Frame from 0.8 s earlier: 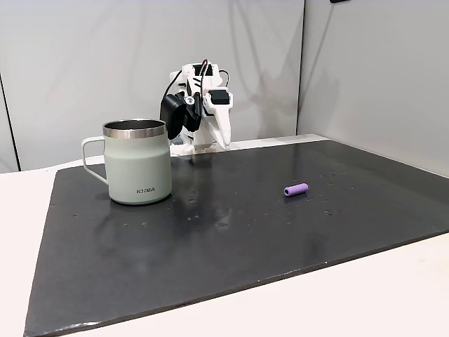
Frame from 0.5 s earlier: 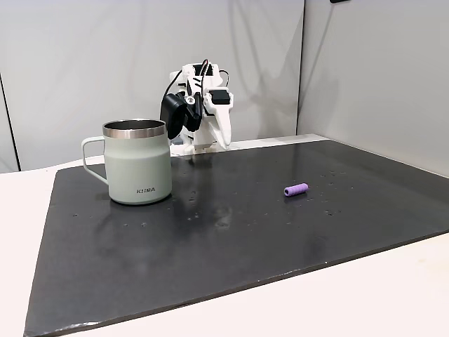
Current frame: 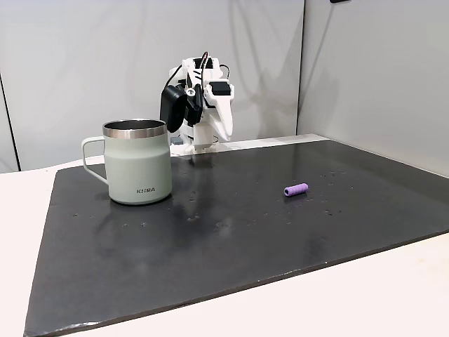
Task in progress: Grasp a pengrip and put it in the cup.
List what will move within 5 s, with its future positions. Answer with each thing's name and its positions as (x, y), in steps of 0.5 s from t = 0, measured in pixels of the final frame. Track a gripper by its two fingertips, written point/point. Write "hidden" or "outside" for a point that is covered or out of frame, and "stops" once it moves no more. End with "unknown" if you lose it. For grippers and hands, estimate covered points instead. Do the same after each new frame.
purple pen grip: (296, 190) (296, 190) (296, 190) (296, 190) (296, 190) (296, 190) (296, 190) (298, 171) (258, 130) (188, 81) (141, 75)
white robot gripper: (230, 136)/(228, 140) (251, 119)/(249, 123) (272, 138)/(269, 140) (285, 161)/(281, 162) (298, 181)/(285, 176) (303, 193)/(287, 184) (301, 196)/(290, 188) (301, 176)/(294, 171) (260, 133)/(255, 130) (187, 81)/(189, 81) (138, 76)/(143, 76)

